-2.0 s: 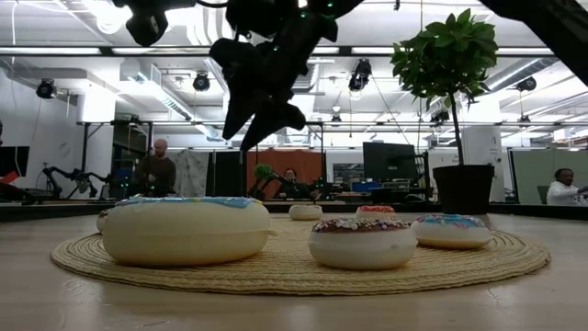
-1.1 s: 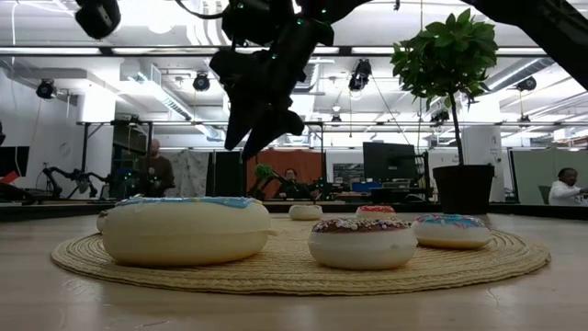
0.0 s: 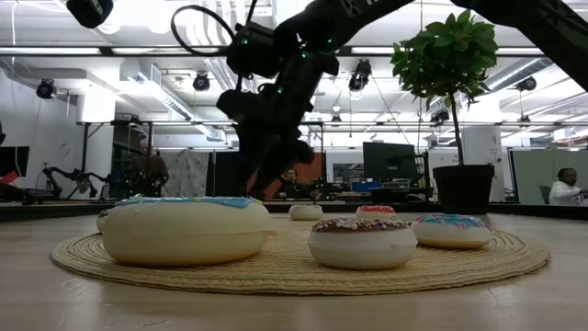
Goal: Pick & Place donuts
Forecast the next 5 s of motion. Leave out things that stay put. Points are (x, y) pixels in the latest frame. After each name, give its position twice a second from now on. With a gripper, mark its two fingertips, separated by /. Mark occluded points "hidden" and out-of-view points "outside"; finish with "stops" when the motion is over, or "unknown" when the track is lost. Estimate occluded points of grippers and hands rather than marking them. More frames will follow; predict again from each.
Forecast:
robot's left gripper: outside outside (165, 11)/(165, 11) (178, 34)/(177, 27) (187, 52)/(181, 39) (184, 88)/(174, 80) (193, 122)/(178, 119) (195, 154)/(180, 153) (207, 175)/(191, 176) (210, 195)/(194, 197) (210, 202)/(194, 204)
robot's right gripper: (239, 184)/(254, 191) (225, 172)/(240, 183) (259, 100)/(269, 116) (303, 23)/(312, 38) (324, 7)/(332, 22) (329, 12)/(337, 27) (349, 21)/(355, 34) outside/(376, 4) outside stops

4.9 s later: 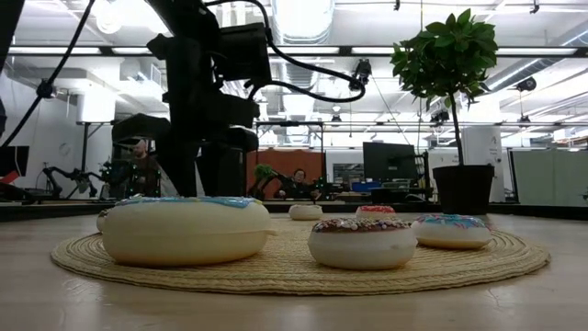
robot's left gripper: (209, 202)/(193, 204) (216, 196)/(201, 198) (207, 204)/(191, 206) (207, 206)/(191, 208) (206, 206)/(190, 207) (206, 206)/(190, 207) (207, 206)/(188, 207) (207, 208)/(183, 209) (204, 220)/(180, 222) (204, 217)/(187, 219) (206, 214)/(189, 216)

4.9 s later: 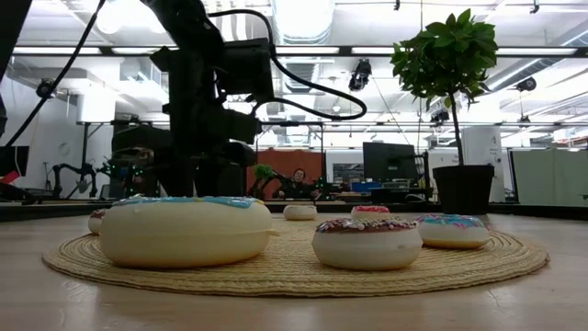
small cream toy donut: hidden hidden (240, 146) (254, 98) (273, 48) (288, 8) hidden hidden hidden hidden hidden
robot's left gripper: (205, 217)/(188, 218) (219, 193)/(204, 193) (231, 143)/(217, 141) (240, 113)/(227, 110) (264, 71)/(254, 70) outside outside outside outside outside outside

